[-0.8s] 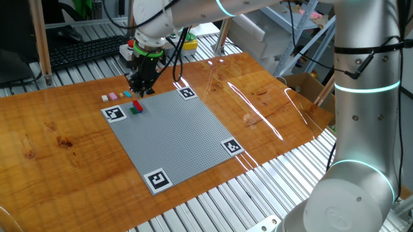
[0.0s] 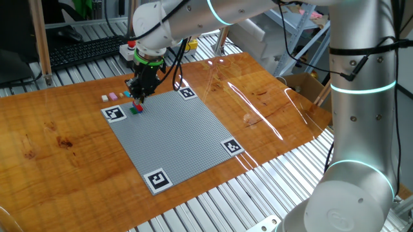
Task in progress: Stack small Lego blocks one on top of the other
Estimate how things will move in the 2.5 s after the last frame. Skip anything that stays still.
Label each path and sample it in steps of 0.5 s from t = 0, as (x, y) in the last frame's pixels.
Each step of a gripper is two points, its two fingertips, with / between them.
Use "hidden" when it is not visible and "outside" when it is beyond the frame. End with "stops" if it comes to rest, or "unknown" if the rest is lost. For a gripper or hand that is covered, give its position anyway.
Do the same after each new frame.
yellow Lego brick: (138, 102) (140, 100) (146, 97) (150, 100) (153, 104) (153, 104)
gripper: (138, 104)/(141, 103) (141, 102)/(144, 101) (148, 100)/(150, 98) (151, 103)/(154, 102) (149, 101)/(156, 99) (145, 100)/(161, 94)

